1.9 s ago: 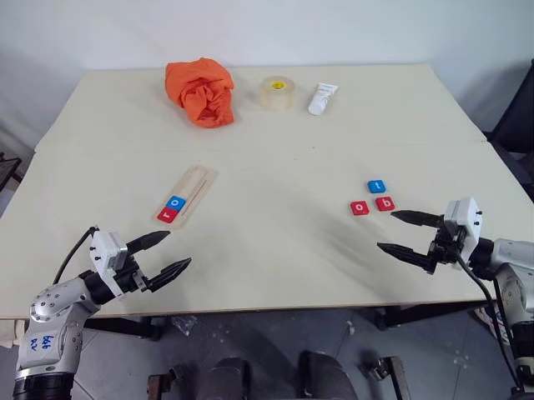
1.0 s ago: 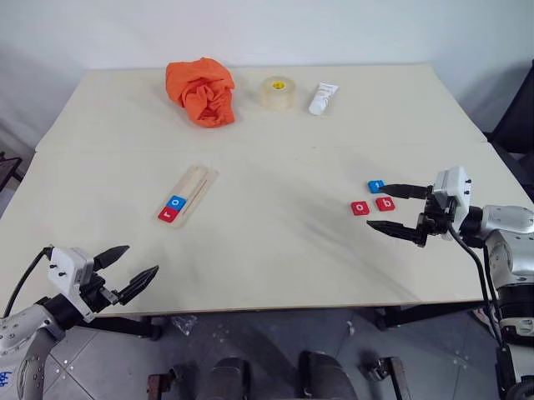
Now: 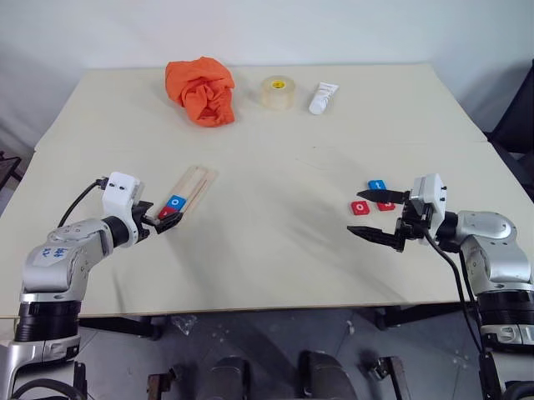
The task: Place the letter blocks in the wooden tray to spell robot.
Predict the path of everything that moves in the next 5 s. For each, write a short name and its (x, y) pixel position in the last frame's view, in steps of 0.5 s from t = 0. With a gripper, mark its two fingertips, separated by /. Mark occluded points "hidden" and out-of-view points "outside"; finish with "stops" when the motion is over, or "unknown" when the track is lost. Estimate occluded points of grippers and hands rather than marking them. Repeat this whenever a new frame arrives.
wooden tray: (186, 197) (184, 197) (186, 197) (185, 197) (215, 206) (271, 229) (301, 248) (306, 254) stops
red letter r block: (168, 214) (167, 214) (169, 214) (169, 214) (192, 219) (238, 234) (267, 245) (272, 249) stops
blue letter o block: (176, 202) (175, 202) (177, 202) (176, 202) (203, 210) (254, 229) (284, 244) (288, 249) stops
left gripper: (154, 203)/(184, 212) (163, 204)/(191, 214) (165, 206)/(192, 216) (165, 206)/(190, 214) (191, 209)/(212, 225) (244, 220)/(254, 248) (275, 232)/(279, 263) (281, 229)/(284, 262) (255, 209)/(260, 246) (234, 217)/(236, 258) (234, 217)/(235, 258)
right gripper: (356, 193)/(346, 227) (356, 194)/(346, 227) (357, 193)/(346, 226) (356, 191)/(344, 224) (357, 191)/(345, 223) (374, 210)/(365, 245) (394, 226)/(385, 263) (401, 219)/(387, 255) (420, 210)/(394, 230) (431, 211)/(398, 226) (435, 220)/(401, 232)

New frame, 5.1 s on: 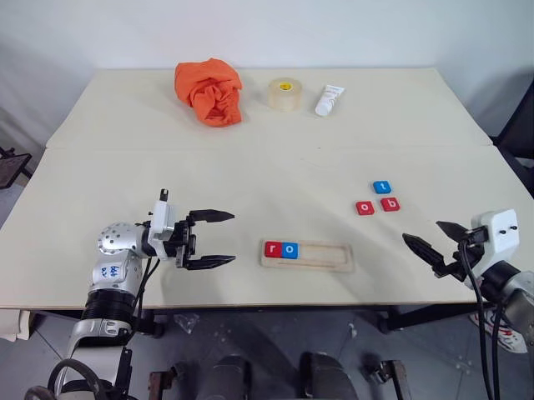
red letter b block: (390, 204) (387, 202) (386, 202) (386, 201) (394, 214) (380, 247) (379, 251) (380, 251) (374, 245) (345, 236) (320, 248)
left gripper: (235, 217)/(236, 258) (237, 217)/(238, 258) (239, 223)/(239, 266) (239, 224)/(239, 268) (234, 227)/(234, 268) (230, 223)/(232, 264) (234, 223)/(235, 265) (240, 228)/(239, 271) (240, 233)/(239, 277) (239, 235)/(238, 280) (235, 241)/(236, 286)
right gripper: (436, 222)/(402, 233) (426, 197)/(393, 207) (404, 190)/(372, 199) (396, 196)/(376, 201) (401, 212)/(385, 216) (388, 244)/(370, 247) (396, 236)/(365, 252) (385, 233)/(373, 261) (378, 236)/(374, 255) (350, 227)/(350, 246) (325, 238)/(324, 257)

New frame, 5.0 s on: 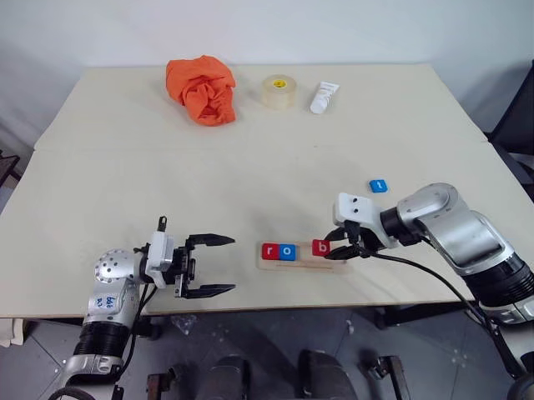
red letter b block: (320, 248) (309, 250) stops
left gripper: (235, 241)/(236, 286) (235, 242)/(237, 287) (235, 241)/(238, 285) (235, 239)/(238, 284) (235, 238)/(238, 282) (234, 236)/(239, 281) (235, 235)/(238, 279) (236, 234)/(238, 278) (235, 232)/(236, 275) stops
right gripper: (325, 238)/(324, 257) (312, 241)/(312, 258) (308, 239)/(309, 264) (305, 235)/(307, 267) (304, 235)/(306, 253) (302, 239)/(303, 242) (324, 229)/(320, 241) (381, 212)/(367, 241) (426, 230)/(406, 253) (436, 233)/(413, 255) (435, 224)/(410, 244)

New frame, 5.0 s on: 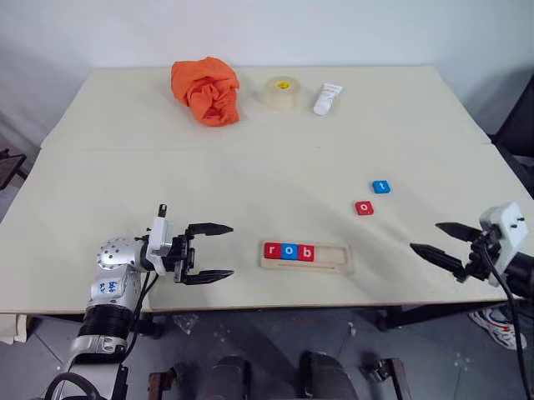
red letter o block: (364, 208) (362, 207) (360, 207) (369, 215) (379, 241) (370, 252) (371, 252) (373, 252) (372, 252) (359, 237) (332, 248)
left gripper: (234, 229)/(234, 272) (234, 232)/(236, 275) (234, 235)/(237, 278) (236, 236)/(238, 280) (237, 234)/(238, 277) (236, 231)/(237, 273) (240, 229)/(240, 273) (239, 238)/(239, 283) (237, 240)/(238, 284) stops
right gripper: (435, 224)/(410, 244) (409, 216)/(387, 230) (383, 209)/(363, 217) (378, 214)/(361, 218) (390, 238)/(368, 241) (386, 243)/(352, 247) (387, 232)/(374, 264) (369, 236)/(370, 269) (369, 242)/(370, 262) (357, 228)/(357, 247) (331, 239)/(331, 258)

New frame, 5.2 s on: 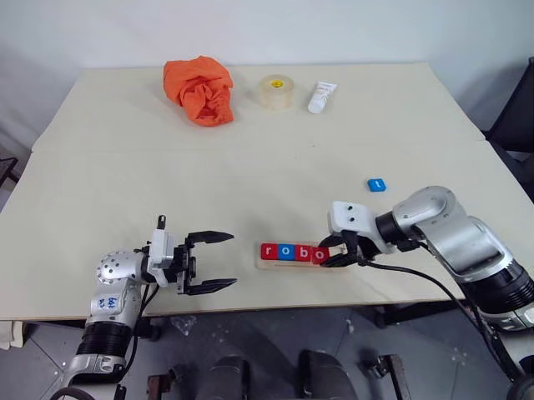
blue letter t block: (376, 185) (377, 185) (376, 185) (376, 185) (378, 185) (380, 186) (377, 185) (375, 184) (370, 184) (368, 200) (367, 228)
left gripper: (234, 237)/(238, 280) (233, 238)/(237, 282) (233, 238)/(237, 282) (232, 237)/(237, 281) (234, 232)/(237, 276) (236, 230)/(238, 273) (232, 235)/(235, 279) (229, 241)/(232, 285) (226, 242)/(231, 286) (224, 239)/(227, 282) (222, 234)/(224, 277)
right gripper: (319, 246)/(320, 265) (318, 242)/(319, 260) (316, 243)/(318, 261) (319, 238)/(319, 264) (356, 219)/(347, 250) (403, 199)/(380, 221) (400, 187)/(374, 205) (398, 174)/(368, 188) (380, 176)/(360, 185) (375, 193)/(358, 200) (375, 222)/(356, 227)

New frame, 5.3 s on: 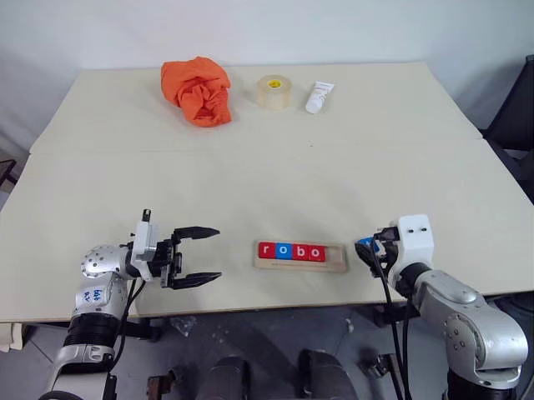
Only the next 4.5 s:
blue letter t block: (366, 245) (368, 245) (369, 246) (366, 248) (349, 237) (335, 252) (334, 253) (333, 248) stops
left gripper: (220, 232)/(222, 273) (234, 232)/(235, 275) (241, 233)/(241, 277) (239, 239)/(240, 284) (239, 236)/(239, 281) stops
right gripper: (375, 238)/(355, 243) (380, 227)/(359, 257) (366, 223)/(370, 259) (364, 238)/(367, 258) (349, 227)/(350, 247) (336, 243)/(337, 262) (334, 244)/(335, 262) (337, 228)/(339, 263) (342, 238)/(342, 252) (335, 249)/(335, 253)

